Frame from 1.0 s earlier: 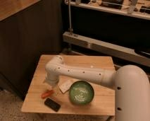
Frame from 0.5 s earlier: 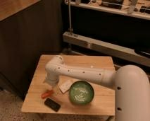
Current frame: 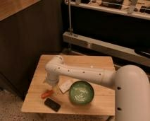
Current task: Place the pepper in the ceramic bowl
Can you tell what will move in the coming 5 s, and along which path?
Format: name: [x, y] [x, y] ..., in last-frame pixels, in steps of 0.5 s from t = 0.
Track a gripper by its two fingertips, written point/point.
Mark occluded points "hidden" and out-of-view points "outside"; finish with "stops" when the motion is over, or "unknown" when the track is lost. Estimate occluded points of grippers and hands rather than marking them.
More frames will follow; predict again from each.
robot's right gripper: [55, 93]/[44, 82] [55, 93]/[44, 82] [55, 94]/[43, 83] [54, 95]/[43, 84] [54, 95]/[42, 85] [53, 96]/[42, 85] [53, 96]/[41, 86] [52, 97]/[41, 87] [52, 98]/[40, 88] [51, 98]/[40, 88] [50, 97]/[41, 90]

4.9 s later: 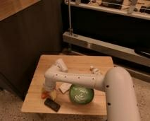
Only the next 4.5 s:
red pepper: [47, 94] [47, 93] [49, 91] [53, 89] [59, 86] [65, 85] [70, 84] [73, 84] [75, 84] [75, 87]
robot's right gripper: [50, 97]/[41, 90] [48, 96]/[42, 91] [49, 91]/[47, 90] [51, 90]/[50, 89] [58, 87]/[57, 86] [62, 85]/[61, 84] [68, 84]/[66, 83] [72, 87]/[68, 82] [76, 89]/[69, 80] [77, 89]/[70, 81]

